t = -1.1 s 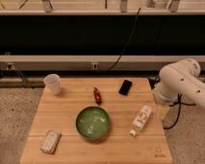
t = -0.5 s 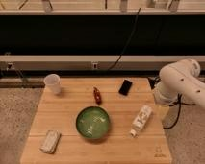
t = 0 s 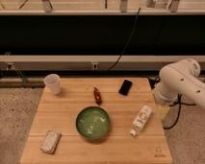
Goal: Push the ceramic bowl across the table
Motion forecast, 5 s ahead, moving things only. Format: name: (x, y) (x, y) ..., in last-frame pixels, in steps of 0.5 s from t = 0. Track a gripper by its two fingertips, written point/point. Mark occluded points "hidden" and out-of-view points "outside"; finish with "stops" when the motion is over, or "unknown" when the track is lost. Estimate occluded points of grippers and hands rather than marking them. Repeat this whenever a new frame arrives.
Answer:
robot's right gripper: (158, 119)/(152, 95) (158, 119)/(152, 95) (152, 121)/(145, 98) (146, 123)/(138, 100) (142, 124)/(134, 102) (138, 127)/(130, 105) (135, 128)/(128, 107) (133, 129)/(126, 108) (132, 129)/(124, 108) (130, 129)/(123, 108) (130, 130)/(122, 109)

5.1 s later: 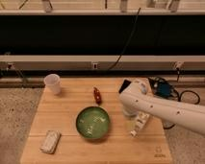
green ceramic bowl: (93, 123) (93, 123) (93, 123) (93, 123) (93, 123) (93, 123) (93, 123) (93, 123) (93, 123) (92, 123) (85, 124)
robot's right gripper: (130, 130)/(122, 109) (129, 131)/(121, 109) (128, 131)/(121, 110) (127, 132)/(120, 111) (126, 130)/(120, 115) (127, 132)/(120, 114) (125, 128)/(122, 120) (122, 125)/(121, 123) (119, 125)/(119, 124) (113, 126)/(112, 124) (105, 125)/(104, 124)

